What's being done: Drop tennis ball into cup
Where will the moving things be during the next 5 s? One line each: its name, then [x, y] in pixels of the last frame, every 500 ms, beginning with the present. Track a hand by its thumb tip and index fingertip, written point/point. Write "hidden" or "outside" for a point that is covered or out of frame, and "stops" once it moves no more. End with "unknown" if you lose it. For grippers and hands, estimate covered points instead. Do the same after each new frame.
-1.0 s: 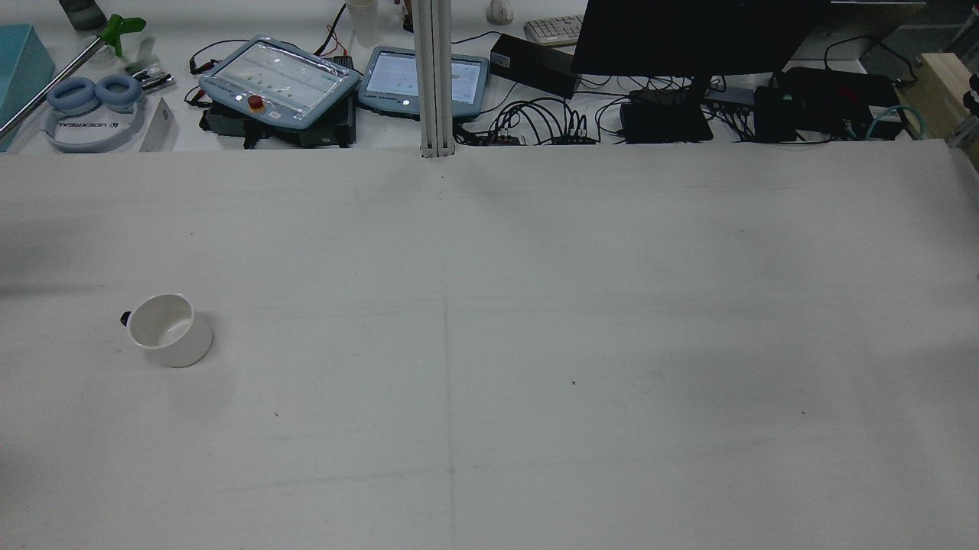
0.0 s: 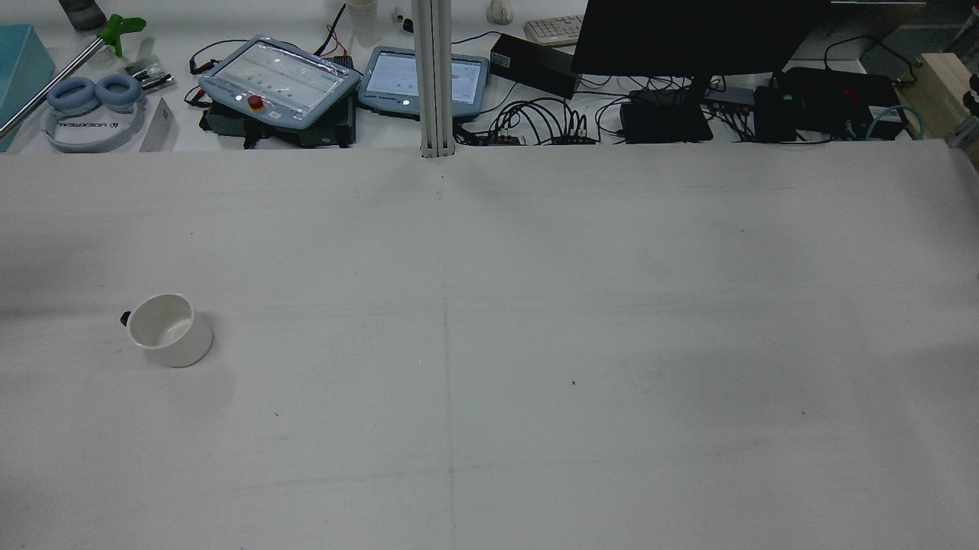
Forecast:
yellow tennis ball: hidden hidden [3, 191] [46, 213] [87, 235] [107, 251] [128, 267] [142, 278] [152, 291] [163, 335] [166, 338]
black and white robot hand: outside outside [43, 246]/[67, 124] [83, 268]/[111, 147] [122, 290]/[153, 171] [140, 307]/[171, 189] [158, 324]/[190, 206] [169, 334]/[202, 219] [178, 340]/[209, 227] [180, 336]/[204, 222] [155, 310]/[178, 194]

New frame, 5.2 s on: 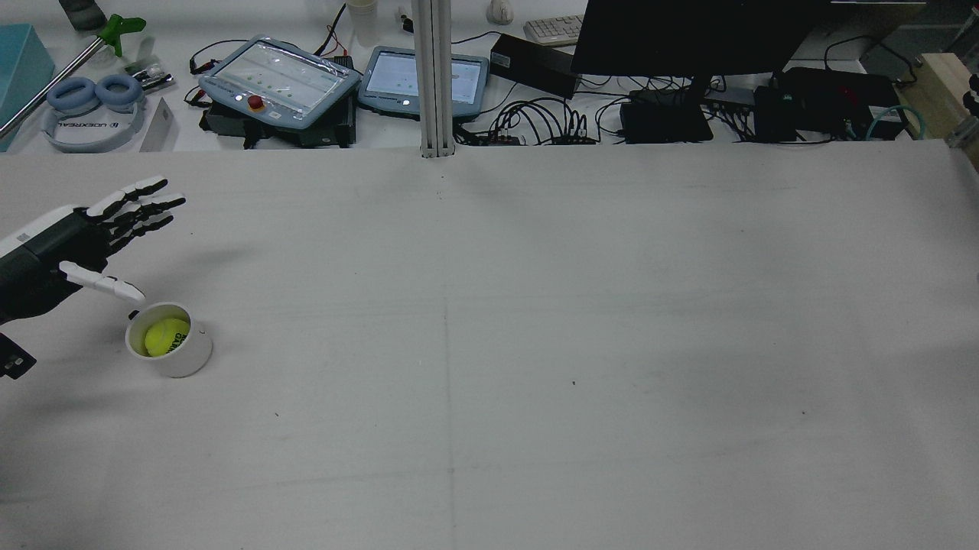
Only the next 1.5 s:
black and white robot hand: [144, 298]/[167, 182] [28, 198]/[52, 76] [21, 172]/[34, 54] [15, 154]/[21, 38]

